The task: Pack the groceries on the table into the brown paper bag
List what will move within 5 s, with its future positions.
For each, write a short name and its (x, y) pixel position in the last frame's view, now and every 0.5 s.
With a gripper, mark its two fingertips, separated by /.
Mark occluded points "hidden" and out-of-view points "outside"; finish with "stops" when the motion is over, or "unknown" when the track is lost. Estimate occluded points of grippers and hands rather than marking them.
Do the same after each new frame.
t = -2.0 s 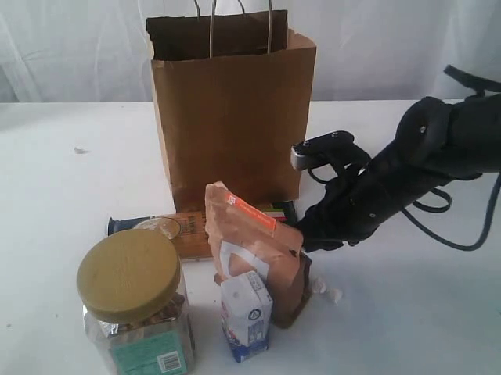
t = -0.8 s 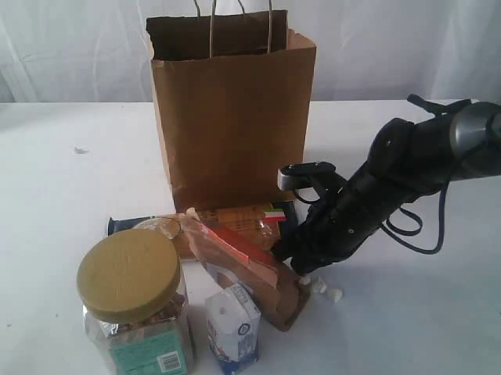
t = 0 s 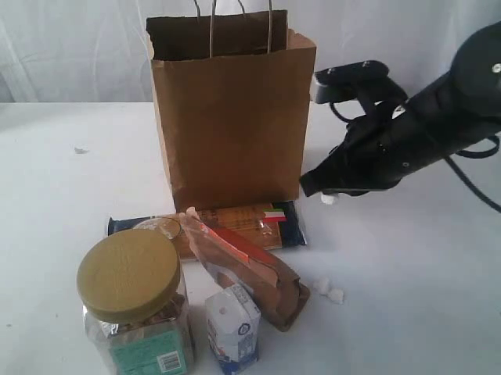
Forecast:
small white lump: (329, 198) hidden (391, 3) hidden hidden hidden hidden hidden hidden hidden hidden
robot's right gripper: (324, 187)/(326, 186) (357, 229)/(359, 229) outside outside outside (286, 3)/(298, 7) (271, 19)/(283, 22) (405, 82)/(405, 82) (329, 242)/(336, 237) (317, 284)/(326, 275) (302, 286)/(320, 265)

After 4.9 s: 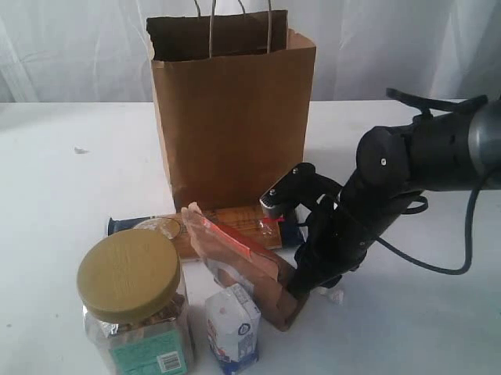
small white lump: (323, 286) hidden hidden hidden hidden (308, 259) hidden (290, 2) hidden hidden hidden
robot's right gripper: (303, 285)/(320, 265) (310, 292)/(326, 271) (312, 290)/(324, 275) (313, 275)/(320, 266) (320, 265)/(327, 260) (296, 42)/(304, 43) outside outside outside (296, 18)/(308, 18) (422, 91)/(422, 91)

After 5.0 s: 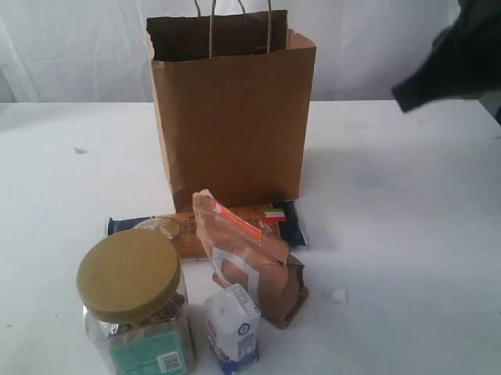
small white lump: (339, 295) (339, 295) (339, 295) hidden hidden (265, 213) (297, 99) hidden hidden hidden hidden
robot's right gripper: (422, 91)/(422, 91) (382, 220)/(382, 220) (334, 288)/(356, 276) (329, 305)/(354, 293) (324, 291)/(334, 287) (266, 236)/(271, 233) (336, 33)/(342, 33) outside (267, 20)/(272, 21) (255, 20)/(269, 24) outside

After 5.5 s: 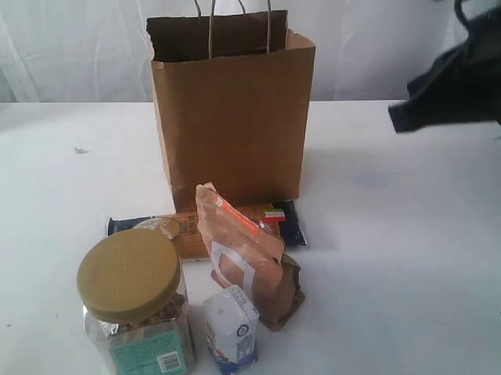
brown pouch with orange label: (248, 258) (248, 258) (248, 258) (248, 257) (249, 257) (249, 256) (247, 256) (246, 257) (243, 247) (250, 168) (305, 94)
robot's right gripper: (413, 92)/(413, 92) (394, 198)/(394, 198) (312, 230)/(312, 230) (275, 259)/(311, 214) (262, 260)/(299, 224) (254, 257)/(289, 223) (243, 290)/(274, 251) (246, 287)/(272, 256) (241, 286)/(265, 255) (237, 223)/(266, 187) (303, 138)/(343, 98)

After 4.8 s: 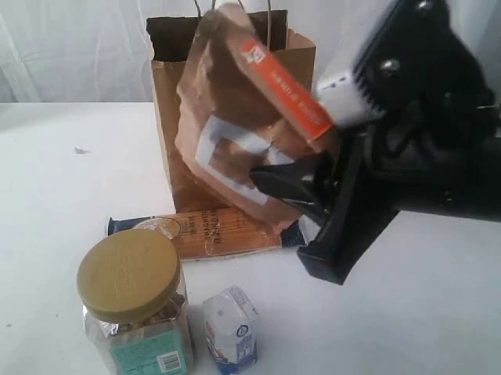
brown pouch with orange label: (254, 121) (366, 56) hidden hidden (272, 6) (259, 6) (248, 14) (249, 16) (252, 11) (253, 18) (260, 22)
robot's right gripper: (258, 176)/(291, 134) (347, 106)/(392, 77) outside outside outside outside outside outside outside outside (255, 5)/outside

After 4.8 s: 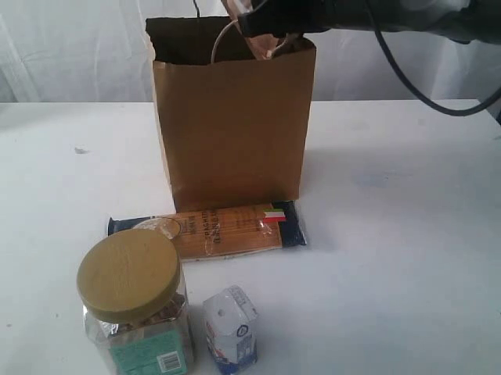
brown pouch with orange label: (262, 22) (257, 22) (252, 22) (234, 35) (223, 56) stops
robot's right gripper: (255, 4)/outside (254, 12)/outside (250, 37)/(283, 21) (249, 29)/(285, 11) outside (284, 27)/(314, 8) (355, 126)/(355, 126) (382, 300)/(382, 300) (259, 333)/(265, 325) (208, 330)/(267, 277) (211, 326)/(268, 284)

